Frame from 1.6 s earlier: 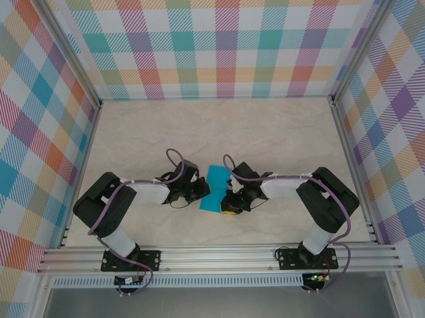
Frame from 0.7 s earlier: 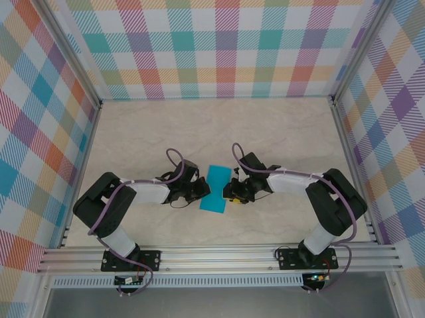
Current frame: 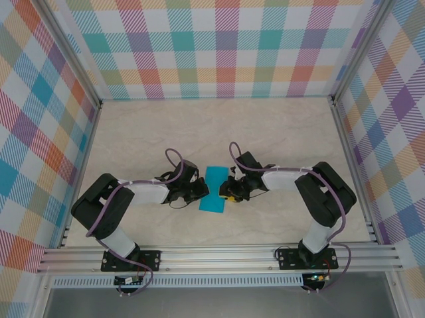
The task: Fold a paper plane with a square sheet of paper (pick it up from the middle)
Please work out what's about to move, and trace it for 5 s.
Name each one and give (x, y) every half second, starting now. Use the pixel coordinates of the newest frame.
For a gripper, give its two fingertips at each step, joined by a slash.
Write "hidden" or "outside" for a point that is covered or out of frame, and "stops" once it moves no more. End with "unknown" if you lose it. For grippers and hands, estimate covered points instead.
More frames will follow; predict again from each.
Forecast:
blue folded paper sheet: (214, 189) (220, 184) (226, 178) (242, 178) (252, 180) (246, 181) (240, 182) (232, 186) (227, 189) stops
robot's left gripper: (208, 193)/(208, 193) (208, 192)/(208, 192) (199, 180)/(206, 177) (173, 191)/(186, 185) (170, 193)/(183, 187) (171, 195)/(183, 189) (163, 198)/(177, 191) (161, 202)/(174, 194) (169, 203)/(181, 196) (177, 195)/(189, 188) (184, 191)/(194, 185)
robot's right gripper: (220, 196)/(225, 198) (218, 194)/(222, 196) (223, 194)/(223, 194) (257, 176)/(258, 176) (244, 183)/(246, 183) (242, 181)/(244, 180) (233, 186)/(237, 184) (212, 197)/(224, 194) (227, 192)/(231, 193) (219, 193)/(223, 194) (224, 200)/(227, 201)

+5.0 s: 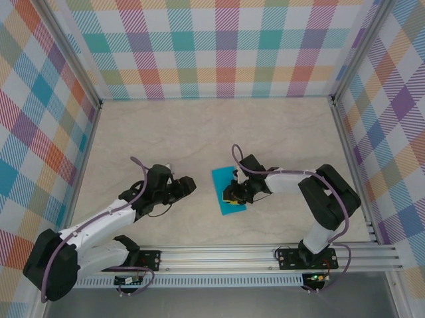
robot's left gripper: (183, 191)/(194, 185) (213, 175)/(218, 172) (218, 178)/(222, 176) (219, 179)/(222, 178) stops
robot's right gripper: (223, 200)/(227, 201) (233, 187)/(238, 189) (238, 193)/(248, 198) (236, 190)/(247, 195) (234, 188)/(243, 193) (232, 185)/(239, 190) (231, 184)/(237, 189) (230, 183)/(237, 187) (230, 183)/(236, 187) (233, 183)/(240, 187) (231, 182)/(236, 186)

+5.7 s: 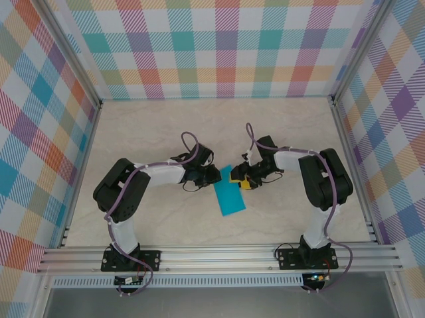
robot's left gripper: (216, 181)/(220, 180) (216, 180)/(220, 179) (217, 185)/(228, 185) (228, 204)/(242, 213) (230, 202)/(242, 213) (232, 205)/(236, 208) (233, 207)/(233, 207) (236, 210)/(236, 210) (235, 213)/(235, 213) (231, 205)/(231, 205) (225, 209)/(225, 209)
robot's right gripper: (229, 181)/(237, 186) (232, 181)/(235, 184) (235, 188)/(236, 188) (238, 186)/(239, 187) (237, 185)/(239, 187) (237, 184)/(240, 187) (238, 184)/(241, 187) (239, 186)/(244, 190) (239, 186)/(247, 190) (245, 175)/(255, 181) (243, 173)/(247, 176)

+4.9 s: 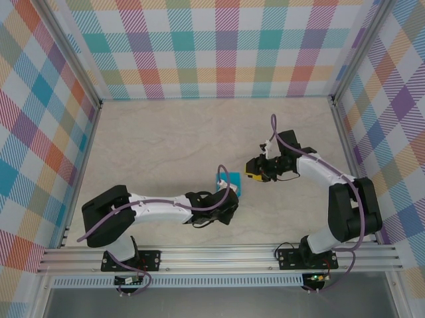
robot's left gripper: (228, 208)/(228, 208) (223, 204)/(223, 204) (222, 204)/(222, 204) (219, 203)/(219, 203) (219, 205)/(219, 205) (220, 203)/(220, 203) (219, 202)/(219, 203) (220, 200)/(225, 201) (219, 199)/(226, 201) (219, 196)/(227, 199) (219, 195)/(223, 196)
robot's right gripper: (244, 172)/(248, 176) (230, 179)/(233, 181) (226, 180)/(229, 182) (227, 182)/(231, 183) (233, 177)/(240, 177) (236, 175)/(244, 171) (235, 180)/(243, 175) (230, 184)/(238, 185) (232, 189)/(240, 191) (231, 189)/(236, 191) (230, 189)/(235, 191)

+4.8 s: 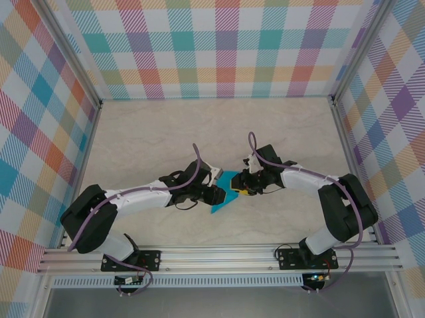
robot's left gripper: (219, 195)/(224, 197) (221, 195)/(221, 196) (228, 197)/(229, 197) (228, 198)/(228, 198) (226, 195)/(226, 195) (224, 194)/(224, 194) stops
robot's right gripper: (230, 188)/(235, 191) (231, 190)/(236, 192) (238, 189)/(242, 191) (231, 183)/(234, 184) (233, 184)/(235, 184) (233, 184)/(235, 184) (233, 184)/(235, 184) (233, 184)/(235, 184) (232, 184)/(234, 184) (241, 174)/(243, 175) (223, 206)/(225, 207)

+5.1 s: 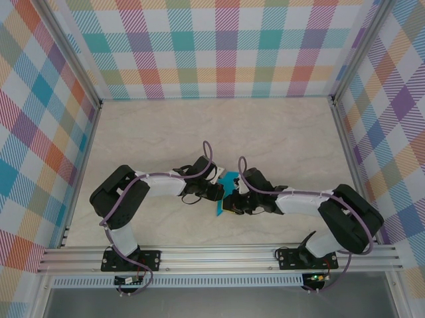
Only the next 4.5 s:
robot's right gripper: (222, 208)/(223, 209) (217, 208)/(219, 209) (218, 210)/(219, 210) (227, 200)/(229, 201) (236, 180)/(238, 181) (235, 184)/(236, 184) (234, 184)/(236, 184) (238, 179)/(240, 180) (221, 212)/(222, 213) (218, 210)/(219, 211)

